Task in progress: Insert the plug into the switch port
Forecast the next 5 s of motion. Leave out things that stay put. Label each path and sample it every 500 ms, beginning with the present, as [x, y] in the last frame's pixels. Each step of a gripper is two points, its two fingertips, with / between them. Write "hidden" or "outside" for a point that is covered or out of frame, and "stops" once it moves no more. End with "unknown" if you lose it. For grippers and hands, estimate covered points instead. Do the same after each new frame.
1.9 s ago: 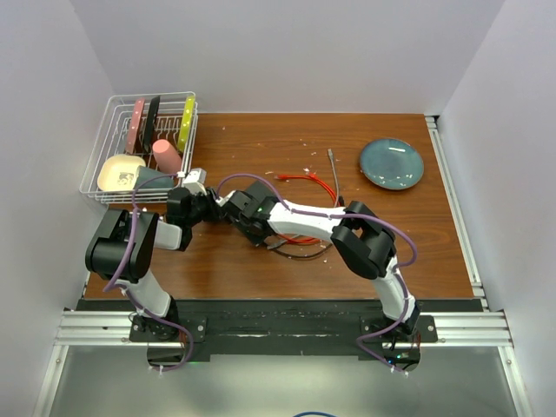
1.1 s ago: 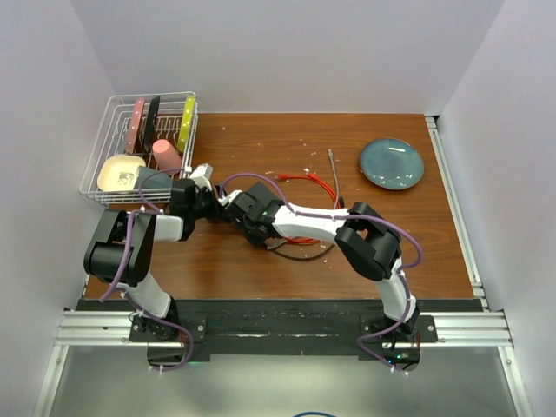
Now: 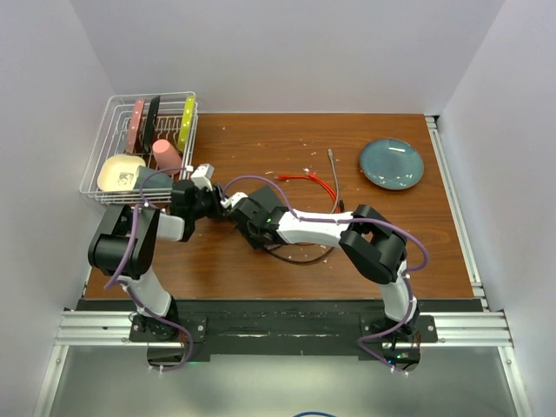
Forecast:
robot's left gripper: [231, 205]/[238, 205] [230, 209]/[237, 209] [229, 210]/[236, 210] [229, 211]/[236, 211] [226, 216]/[240, 216] [218, 219]/[240, 218] [223, 214]/[244, 214] [225, 217]/[247, 218] [226, 217]/[247, 218] [233, 216]/[250, 221] [245, 214]/[255, 223]
robot's right gripper: [257, 239]/[257, 239] [257, 239]/[257, 239] [257, 240]/[258, 239] [257, 241]/[257, 240] [254, 249]/[261, 243] [246, 243]/[267, 225] [269, 230]/[289, 218] [269, 238]/[283, 229] [276, 233]/[276, 233] stops

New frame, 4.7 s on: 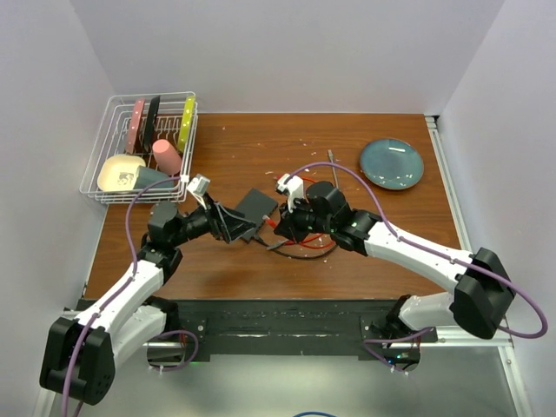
robot's left gripper: [243, 214]/[255, 223] [240, 216]/[254, 222] [232, 199]/[251, 199] [236, 201]/[252, 199] [233, 207]/[250, 205] [231, 211]/[247, 210] [234, 211]/[246, 210] stops
robot's right gripper: [276, 230]/[276, 230] [284, 225]/[284, 225] [279, 223]/[279, 223] [275, 236]/[275, 236] [275, 243]/[275, 243] [270, 242]/[270, 242] stops

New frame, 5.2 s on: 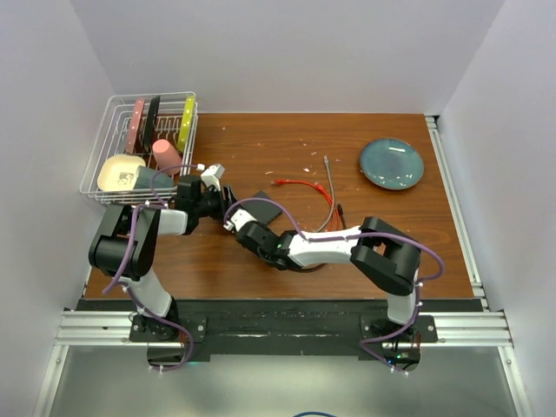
black network switch: [255, 216] [257, 217] [257, 216] [256, 215] [255, 214] [256, 212] [256, 211] [254, 211] [250, 220] [249, 226] [249, 225]
robot's left gripper: [237, 210]/[246, 210] [239, 210]/[248, 211] [239, 209]/[247, 210] [241, 208]/[248, 209] [241, 207]/[248, 208] [241, 206]/[249, 207] [240, 204]/[247, 205] [239, 204]/[247, 206] [234, 212]/[248, 213] [224, 210]/[246, 211] [222, 188]/[244, 190]
robot's right gripper: [267, 242]/[267, 242] [268, 241]/[268, 241] [267, 240]/[267, 240] [266, 239]/[266, 239] [265, 237]/[265, 237] [265, 235]/[266, 235] [265, 231]/[265, 231] [266, 232]/[266, 232] [259, 240]/[267, 234] [250, 237]/[275, 221] [274, 215]/[302, 205]

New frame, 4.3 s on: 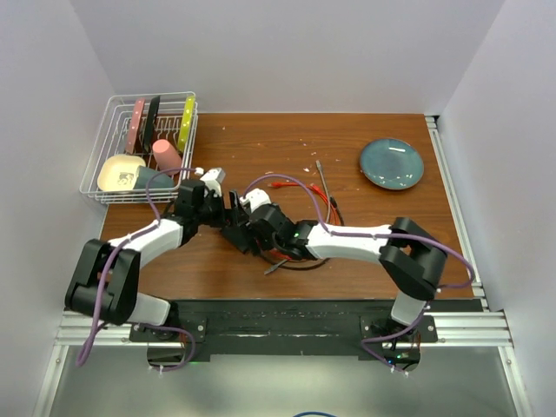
grey network cable: [313, 225] [313, 225] [313, 225] [313, 225] [313, 225] [313, 225] [315, 223] [327, 211] [345, 201] [348, 208] [348, 208]
robot's left gripper: [227, 216]/[248, 216] [222, 193]/[245, 194] [222, 186]/[245, 188] [223, 185]/[245, 189] [226, 188]/[247, 191] [230, 190]/[251, 193] [231, 190]/[252, 193] [230, 189]/[251, 192] [230, 189]/[251, 193] [234, 191]/[254, 195] [238, 193]/[258, 198]
robot's right gripper: [251, 241]/[270, 228] [260, 225]/[288, 211] [293, 208]/[321, 203] [307, 189]/[325, 188] [310, 188]/[328, 187] [316, 170]/[328, 170] [322, 172]/[322, 172] [351, 127]/[351, 127] [394, 93]/[394, 93] [341, 192]/[356, 192] [329, 236]/[343, 236]

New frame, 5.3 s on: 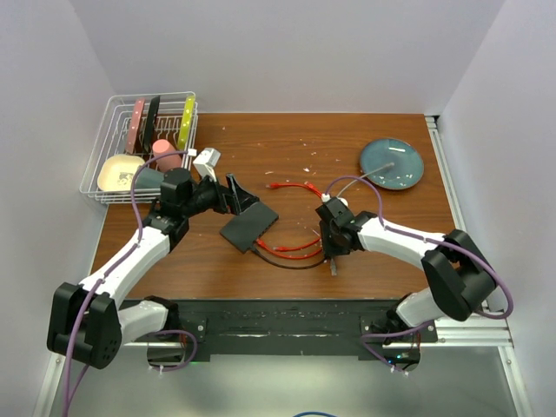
grey network cable: [348, 208] [345, 207] [339, 192] [337, 187] [339, 185] [341, 185] [344, 188] [345, 206] [343, 229] [333, 273] [320, 283]
robot's left gripper: [238, 193]/[257, 198] [238, 194]/[258, 199] [269, 206]/[284, 216] [307, 216]/[317, 227] [313, 221]/[321, 229] [311, 225]/[313, 227] [301, 226]/[302, 228] [301, 227]/[303, 229] [289, 229]/[291, 232] [282, 215]/[283, 216] [258, 198]/[269, 206]
robot's right gripper: [326, 254]/[332, 254] [328, 249]/[328, 249] [318, 223]/[318, 223] [316, 215]/[316, 215] [318, 212]/[318, 212] [316, 210]/[317, 210] [311, 206]/[337, 202] [293, 215]/[316, 200] [284, 227]/[298, 210] [285, 246]/[295, 229] [280, 249]/[293, 233]

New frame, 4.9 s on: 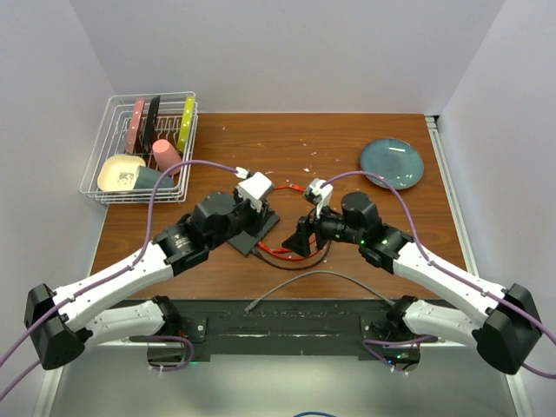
grey network cable: [320, 283] [320, 283] [320, 283] [321, 286] [321, 294] [328, 283] [322, 268] [319, 269] [320, 269] [321, 269] [322, 264]
robot's left gripper: [268, 204]/[273, 209] [221, 191]/[248, 196] [218, 195]/[240, 197] [221, 194]/[243, 198] [221, 192]/[243, 196] [235, 194]/[250, 200] [252, 195]/[264, 202] [259, 195]/[270, 202] [263, 200]/[271, 204] [275, 206]/[275, 206] [271, 199]/[271, 200]
robot's right gripper: [282, 245]/[295, 229] [265, 296]/[277, 275] [253, 310]/[265, 286] [261, 298]/[267, 288] [260, 289]/[260, 289] [276, 248]/[276, 248] [281, 233]/[281, 233] [279, 235]/[279, 235] [283, 232]/[283, 232] [285, 233]/[285, 233] [275, 232]/[291, 221]

